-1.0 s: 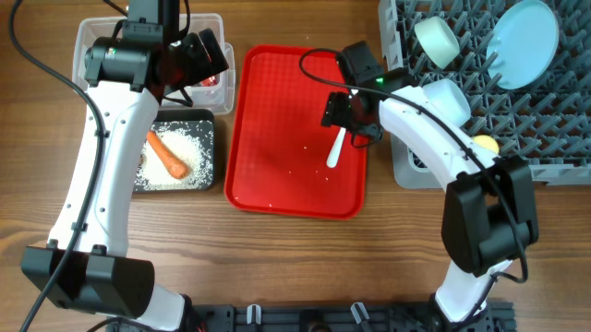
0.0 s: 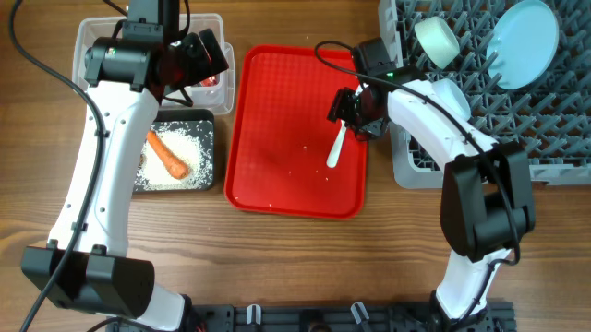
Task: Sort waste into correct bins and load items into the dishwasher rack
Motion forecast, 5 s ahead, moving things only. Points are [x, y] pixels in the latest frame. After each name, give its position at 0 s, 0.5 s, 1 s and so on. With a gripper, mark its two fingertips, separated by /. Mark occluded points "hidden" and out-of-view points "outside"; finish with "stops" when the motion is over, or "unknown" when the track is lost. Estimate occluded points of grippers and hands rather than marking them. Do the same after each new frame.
white plastic spoon: [346, 126] [346, 126] [344, 126] [332, 119] [336, 105] [379, 102] [408, 100] hidden hidden hidden hidden
robot's right gripper: [331, 118]/[354, 129] [330, 126]/[352, 133] [337, 126]/[345, 128] [328, 124]/[331, 125] [334, 90]/[337, 89] [424, 76]/[427, 76] [410, 80]/[450, 76] [497, 54]/[582, 56] [513, 112]/[589, 128] [444, 155]/[496, 160] [431, 166]/[478, 169]

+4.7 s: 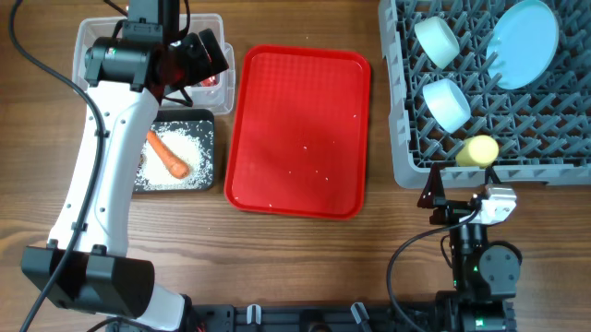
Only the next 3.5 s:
robot's left gripper: [169, 78]/[216, 57] [169, 78]/[216, 57] [169, 78]/[216, 58] [180, 45]/[231, 43] [162, 141]/[208, 139] [145, 163]/[192, 162] [155, 176]/[200, 175] [159, 176]/[204, 175]

